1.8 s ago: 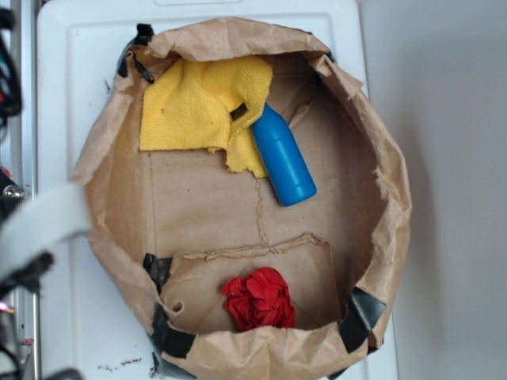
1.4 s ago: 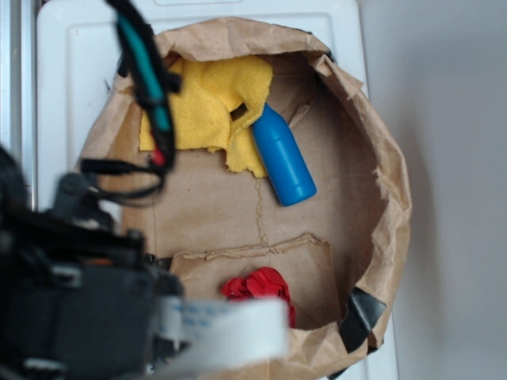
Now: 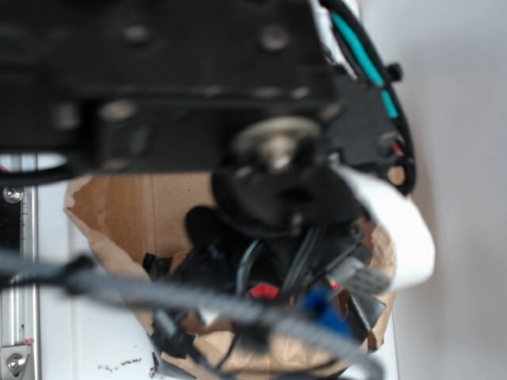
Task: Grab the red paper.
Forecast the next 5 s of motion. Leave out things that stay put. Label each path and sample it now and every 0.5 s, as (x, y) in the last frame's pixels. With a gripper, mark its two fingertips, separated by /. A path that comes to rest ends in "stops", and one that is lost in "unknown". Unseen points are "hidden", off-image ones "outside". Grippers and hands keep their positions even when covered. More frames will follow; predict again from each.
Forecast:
crumpled red paper: (260, 301) hidden hidden hidden hidden (261, 313) (263, 316) (267, 324) (267, 328) (265, 330) (256, 328)
black robot gripper: (211, 307)/(313, 289) (212, 303)/(310, 286) (214, 299)/(307, 284) (215, 295)/(305, 282) (217, 294)/(303, 281) (216, 290)/(311, 280) (233, 301)/(308, 296) (239, 309)/(304, 303) (238, 313)/(314, 299) (236, 316)/(322, 295) (231, 315)/(307, 303)

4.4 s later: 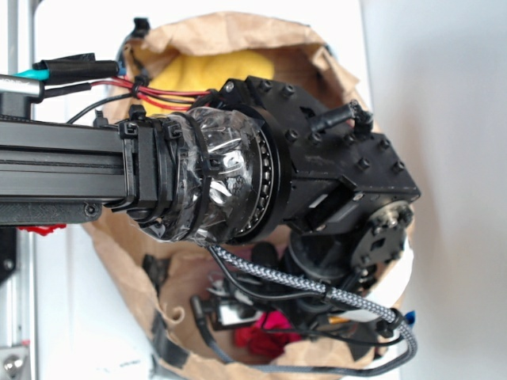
crumpled red paper: (267, 330) (258, 328) (258, 327) (262, 333) (265, 324) (258, 322) (258, 322) (256, 335) (255, 338) (261, 338) (264, 332)
black robot gripper: (237, 316)/(325, 294) (232, 315)/(310, 302) (230, 321)/(298, 309) (223, 313)/(303, 305) (246, 232)/(334, 214) (251, 223)/(349, 200) (193, 283)/(304, 267) (205, 321)/(309, 301) (209, 333)/(311, 311) (219, 327)/(308, 315) (234, 327)/(305, 318)

